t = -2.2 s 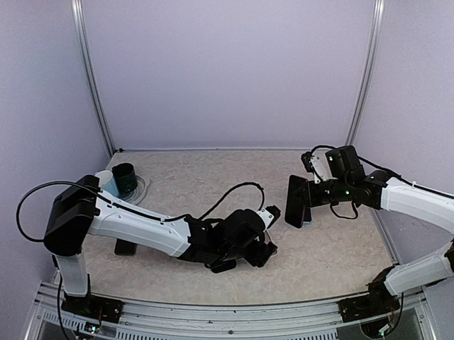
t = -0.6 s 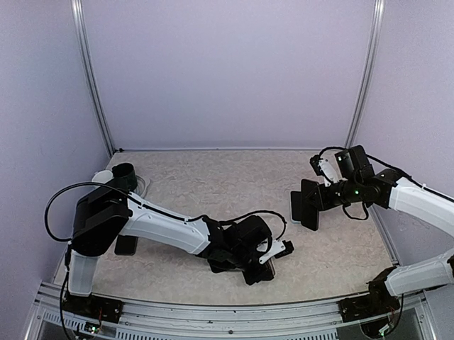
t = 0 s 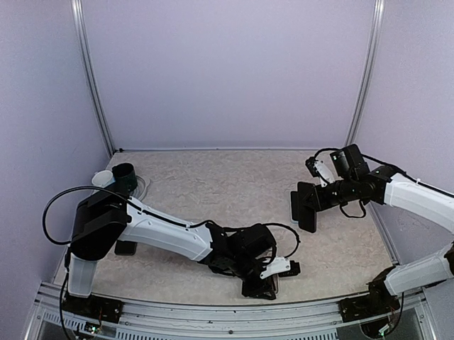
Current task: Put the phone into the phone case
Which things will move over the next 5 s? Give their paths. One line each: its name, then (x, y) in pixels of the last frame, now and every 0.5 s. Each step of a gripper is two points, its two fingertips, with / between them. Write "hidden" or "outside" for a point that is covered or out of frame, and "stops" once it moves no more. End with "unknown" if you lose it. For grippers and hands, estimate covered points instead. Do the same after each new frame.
black phone: (307, 207) (297, 204) (275, 219) (271, 257) (267, 261) (265, 265) (265, 267) (263, 268) (260, 269) stops
robot's left gripper: (273, 291)/(273, 299) (267, 239)/(274, 255) (217, 231)/(232, 237) (224, 241)/(238, 249) (225, 240)/(239, 248) (226, 242)/(240, 251) (225, 244)/(239, 253) (226, 243)/(240, 252) (232, 254)/(237, 257) (237, 255)/(239, 257) (236, 255)/(238, 256)
robot's right gripper: (305, 201)/(307, 200) (296, 201)/(298, 201) (272, 213)/(274, 213) (268, 252)/(269, 252) (260, 256)/(262, 256) (263, 260)/(264, 260) (261, 262)/(262, 262) (260, 260)/(268, 260) (269, 255)/(275, 254) (268, 261)/(268, 261) (266, 264)/(269, 263)

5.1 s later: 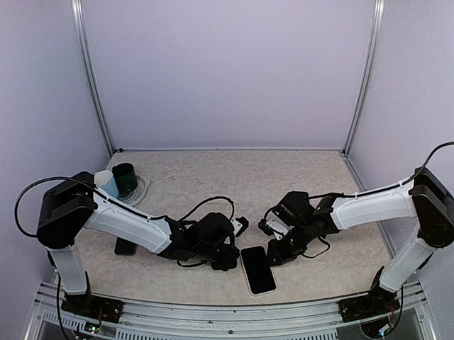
black phone: (258, 271) (258, 271) (258, 271) (258, 271) (258, 271) (258, 271) (258, 271) (259, 271) (262, 267) (266, 257) (270, 252)
pink phone case: (258, 271) (258, 271) (258, 271) (258, 271) (258, 271) (258, 271) (258, 271) (259, 272) (262, 268) (266, 258) (270, 252)
robot's left gripper: (236, 254)/(238, 256) (239, 250)/(242, 253) (251, 251)/(253, 253) (258, 258)/(260, 260) (247, 259)/(251, 262) (224, 210)/(238, 216) (218, 215)/(232, 221) (217, 218)/(232, 224) (218, 218)/(237, 224) (241, 235)/(258, 235) (254, 235)/(260, 234)
robot's right gripper: (266, 265)/(270, 263) (262, 249)/(268, 247) (261, 250)/(263, 249) (265, 253)/(266, 253) (267, 253)/(278, 250) (245, 271)/(274, 260) (243, 280)/(272, 268) (247, 278)/(269, 269) (254, 270)/(274, 262) (257, 260)/(276, 252) (260, 256)/(279, 248)

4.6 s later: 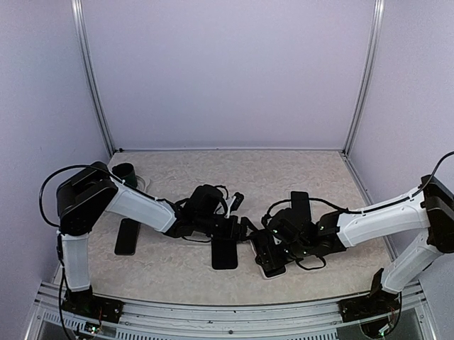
black phone: (267, 254) (270, 251) (274, 251) (277, 251) (277, 251) (277, 252) (277, 253) (277, 254) (277, 254) (278, 254) (278, 246)
pink phone case: (267, 255) (270, 251) (274, 251) (277, 251) (277, 251) (277, 251) (277, 252) (277, 253) (277, 253) (278, 253) (278, 245)
robot's left gripper: (243, 235)/(259, 234) (256, 234)/(260, 233) (261, 230)/(263, 231) (269, 235)/(271, 239) (270, 238)/(272, 243) (271, 239)/(272, 244) (272, 241)/(273, 246) (258, 252)/(261, 262) (269, 244)/(272, 253) (270, 245)/(271, 247) (270, 242)/(272, 249)
robot's right gripper: (258, 259)/(278, 252) (260, 255)/(280, 247) (261, 249)/(284, 237) (287, 226)/(296, 213) (291, 236)/(292, 220) (288, 243)/(286, 224) (286, 246)/(286, 242) (287, 247)/(287, 244) (287, 247)/(287, 244) (288, 248)/(287, 240) (288, 244)/(288, 242)

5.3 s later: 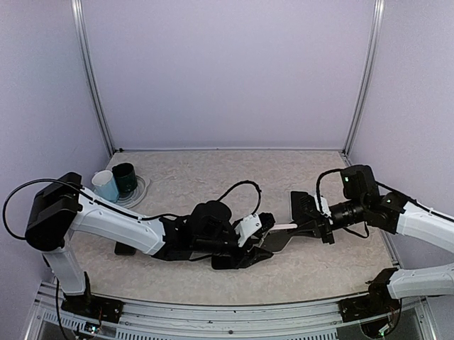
black phone: (277, 239) (275, 238) (276, 222) (274, 217) (274, 194) (271, 204) (272, 205) stops
pink phone case: (277, 238) (275, 237) (276, 222) (274, 217) (274, 194) (271, 204) (272, 205) stops
robot's left gripper: (266, 242)/(271, 256) (269, 243)/(270, 245) (270, 229)/(271, 232) (271, 230)/(272, 234) (232, 182)/(254, 198) (219, 182)/(243, 194) (218, 186)/(242, 197) (218, 188)/(242, 200) (209, 193)/(235, 203) (192, 198)/(220, 203) (148, 222)/(178, 218)
robot's right gripper: (289, 232)/(289, 229) (291, 223)/(290, 203) (290, 228)/(288, 214) (284, 221)/(284, 219) (282, 190)/(282, 189) (276, 198)/(277, 198) (280, 197)/(282, 199) (282, 198)/(287, 200) (277, 176)/(294, 175) (299, 146)/(326, 141) (262, 163)/(284, 154)

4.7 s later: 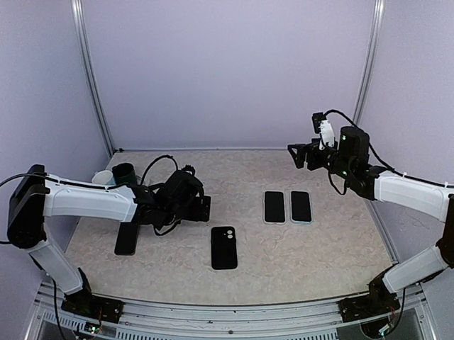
black phone: (128, 237) (128, 237) hidden hidden (131, 237) (139, 239) (152, 243) (165, 249) (178, 257) (164, 249) (109, 217)
robot's left gripper: (179, 202)/(208, 205) (135, 236)/(164, 230) (115, 239)/(142, 229) (113, 238)/(138, 230) (121, 238)/(146, 233) (129, 240)/(150, 237) (141, 245)/(167, 245) (155, 251)/(181, 255) (162, 259)/(190, 266) (174, 262)/(187, 265) (179, 260)/(186, 262)
robot's right gripper: (288, 147)/(311, 141) (246, 177)/(268, 166) (216, 238)/(241, 223) (218, 249)/(244, 234) (225, 239)/(250, 223) (230, 235)/(255, 218) (232, 231)/(256, 215) (232, 232)/(256, 215) (234, 233)/(257, 215) (233, 232)/(257, 214) (219, 222)/(244, 208)

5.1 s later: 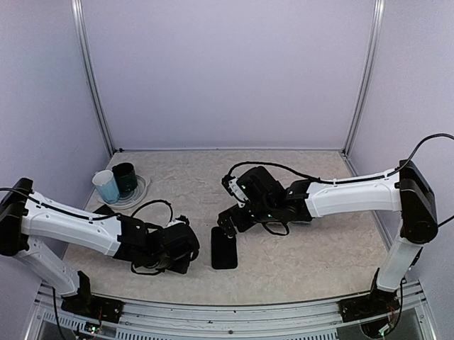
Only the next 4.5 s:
black phone case: (224, 248) (224, 248) (224, 248) (224, 248) (224, 248) (224, 248) (232, 250) (258, 259) stops
black phone: (109, 217) (108, 218) (108, 220) (108, 221) (109, 223) (143, 242) (198, 268) (223, 284) (221, 276) (221, 276)
robot's left gripper: (178, 257)/(186, 259) (115, 228)/(139, 214) (106, 230)/(127, 215) (104, 231)/(123, 216) (105, 232)/(119, 220) (127, 249)/(146, 241) (193, 269)/(214, 280) (196, 267)/(213, 296) (153, 221)/(188, 227) (130, 217)/(161, 210)
robot's right gripper: (219, 222)/(244, 208) (221, 220)/(246, 205) (229, 220)/(253, 204) (233, 217)/(257, 202) (235, 210)/(260, 195) (238, 208)/(263, 193) (247, 208)/(270, 193) (250, 214)/(269, 199) (218, 256)/(228, 230) (211, 284)/(218, 256)

